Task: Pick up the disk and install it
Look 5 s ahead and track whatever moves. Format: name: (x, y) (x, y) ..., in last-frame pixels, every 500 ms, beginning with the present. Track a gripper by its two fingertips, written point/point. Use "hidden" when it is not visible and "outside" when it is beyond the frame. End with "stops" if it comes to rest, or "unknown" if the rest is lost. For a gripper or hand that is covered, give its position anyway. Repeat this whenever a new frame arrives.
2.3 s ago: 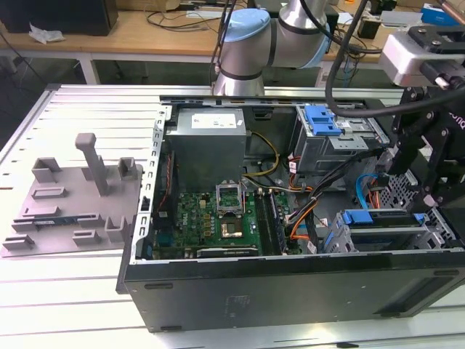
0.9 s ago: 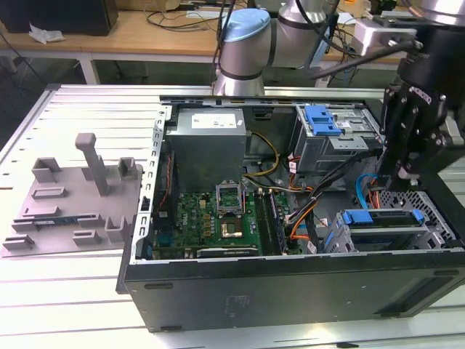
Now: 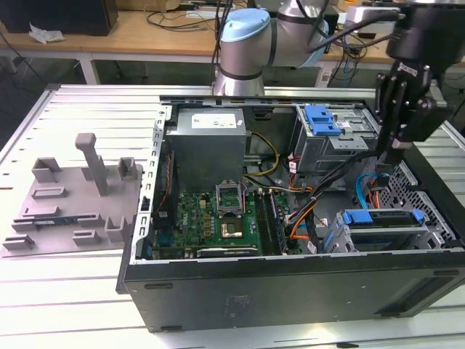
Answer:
gripper: (380, 152)/(387, 162) (397, 152)/(405, 161) (401, 154)/(410, 162) (397, 148)/(407, 155) (391, 148)/(399, 154) (385, 150)/(393, 156) (380, 156)/(388, 162) (380, 161)/(387, 167) stops

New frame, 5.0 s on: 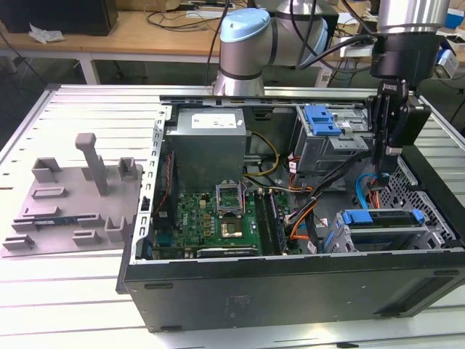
black SATA power connector: (378, 183) (377, 183) (376, 182) (378, 182) (381, 182) (382, 186) (383, 189) (386, 192) stops
gripper: (378, 163)/(385, 169) (380, 166)/(383, 168) (380, 167)/(382, 168) (384, 164)/(386, 165) (389, 170)/(391, 172) (391, 176)/(393, 178) (393, 183)/(395, 186) (395, 189)/(397, 192) stops

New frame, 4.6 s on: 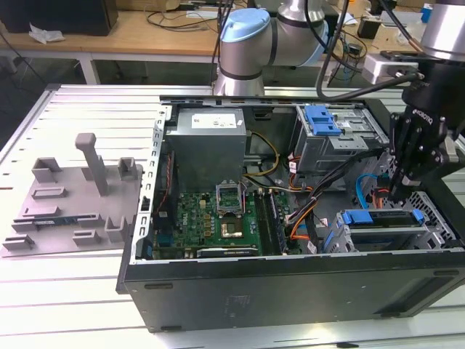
gripper: (396, 191)/(398, 194) (396, 191)/(399, 194) (393, 189)/(395, 193) (392, 186)/(394, 190) (392, 187)/(394, 190) (393, 187)/(394, 190) (394, 188)/(396, 192) (398, 192)/(400, 195) (401, 196)/(403, 200) stops

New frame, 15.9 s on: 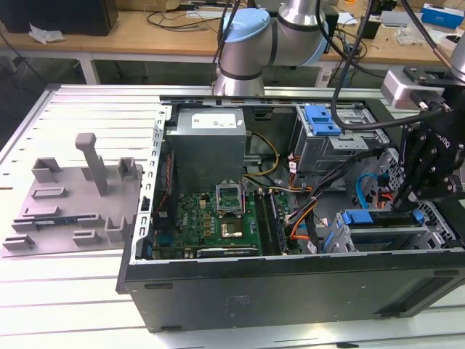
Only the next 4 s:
black SATA power connector: (390, 204) (390, 204) (389, 205) (389, 206) (389, 207) (389, 208) (392, 210) (395, 212) (397, 212)
gripper: (400, 202)/(402, 206) (400, 203)/(402, 206) (399, 203)/(401, 207) (398, 204)/(400, 208) (398, 205)/(400, 209) (397, 207)/(399, 210) (397, 209)/(399, 213) (400, 197)/(407, 212) (402, 181)/(419, 212)

